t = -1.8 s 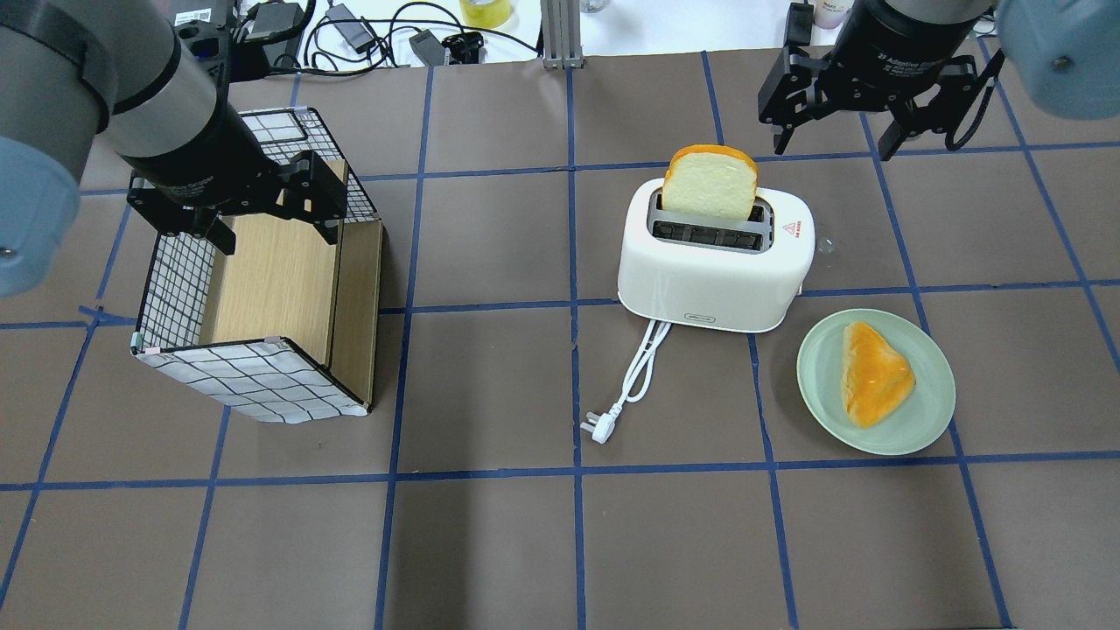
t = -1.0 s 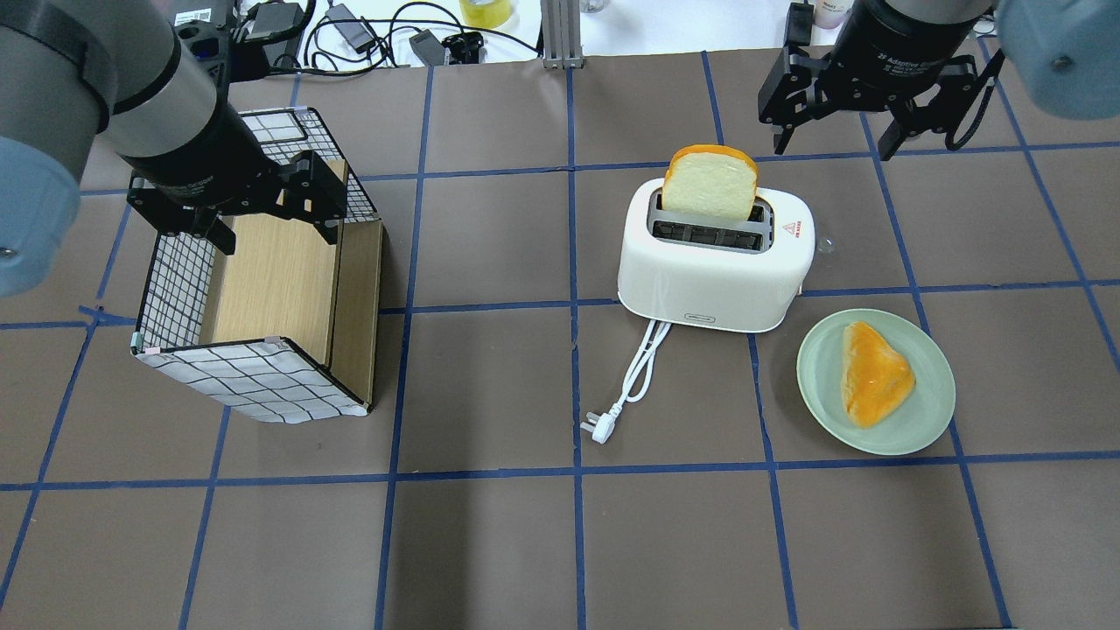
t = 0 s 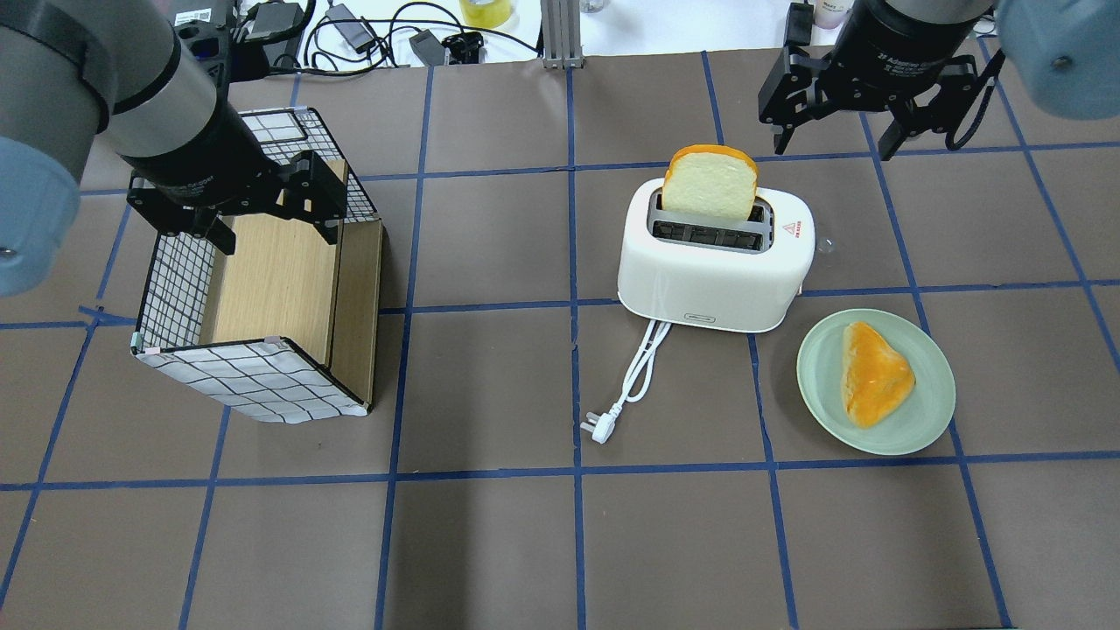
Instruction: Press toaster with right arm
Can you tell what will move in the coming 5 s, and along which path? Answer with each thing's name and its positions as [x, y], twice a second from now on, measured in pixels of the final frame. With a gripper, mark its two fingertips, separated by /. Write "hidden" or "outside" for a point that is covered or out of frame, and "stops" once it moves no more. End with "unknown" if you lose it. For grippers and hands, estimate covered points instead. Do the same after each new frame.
robot's right gripper: [783, 145]/[880, 152] [813, 147]/[910, 143] [868, 140]/[956, 144] [872, 152]/[934, 173] [856, 172]/[887, 188] [875, 202]/[876, 202] [847, 225]/[847, 225] [838, 218]/[839, 218] [829, 213]/[829, 213] [829, 219]/[829, 219] [826, 231]/[827, 231]

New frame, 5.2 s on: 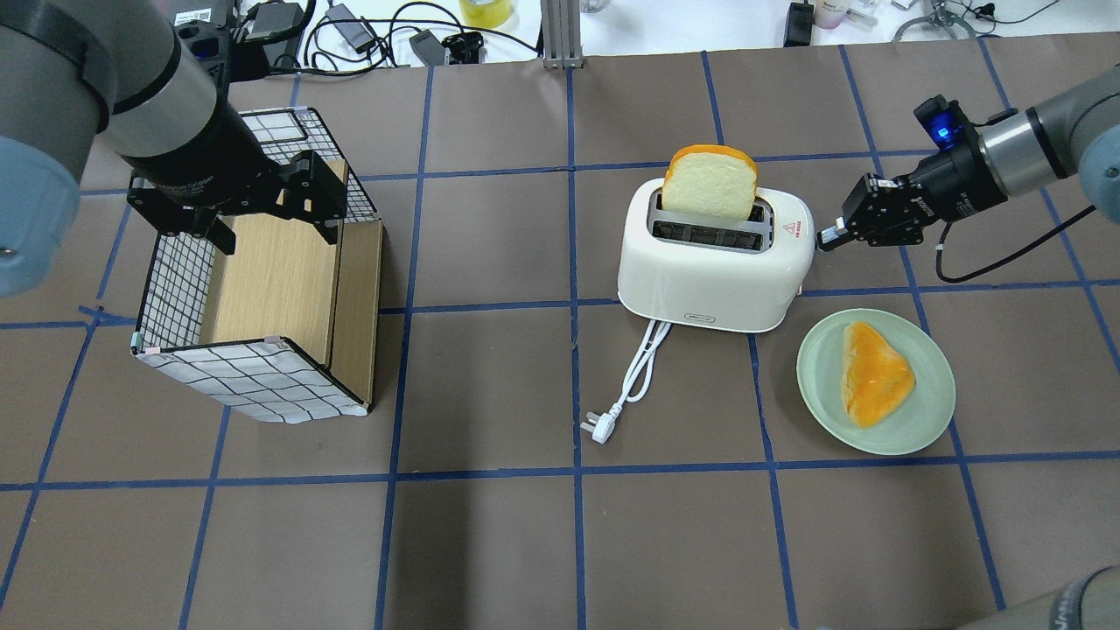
bread slice: [709, 184] [707, 188] [709, 196] [710, 204] [712, 211] [710, 194] [709, 184] stops
robot's right gripper: [822, 241]/[823, 241] [819, 247]/[819, 247] [819, 249]/[819, 249] [815, 261]/[815, 261] [817, 263]/[817, 263] [841, 232]/[846, 237] [916, 188]/[932, 196] [991, 126]/[1050, 145] [948, 98]/[1046, 121] [851, 101]/[957, 111] [815, 108]/[919, 117]

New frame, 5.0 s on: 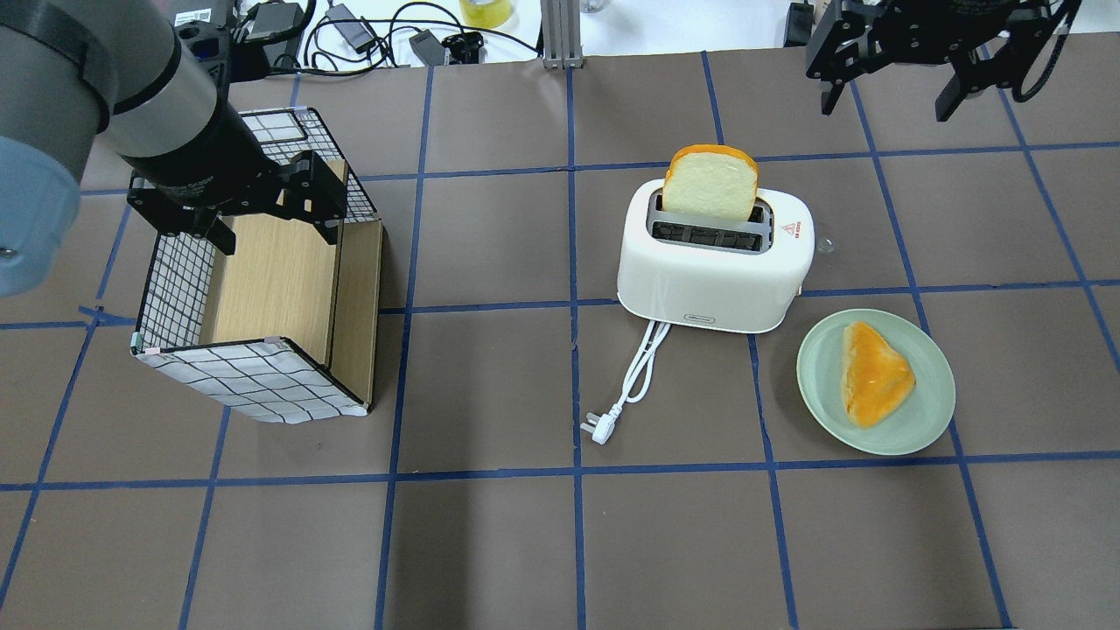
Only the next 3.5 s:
robot's right gripper: [810, 109]/[913, 118] [785, 115]/[885, 126] [779, 128]/[881, 132] [787, 132]/[888, 131] [784, 148]/[882, 148] [783, 127]/[881, 127] stops

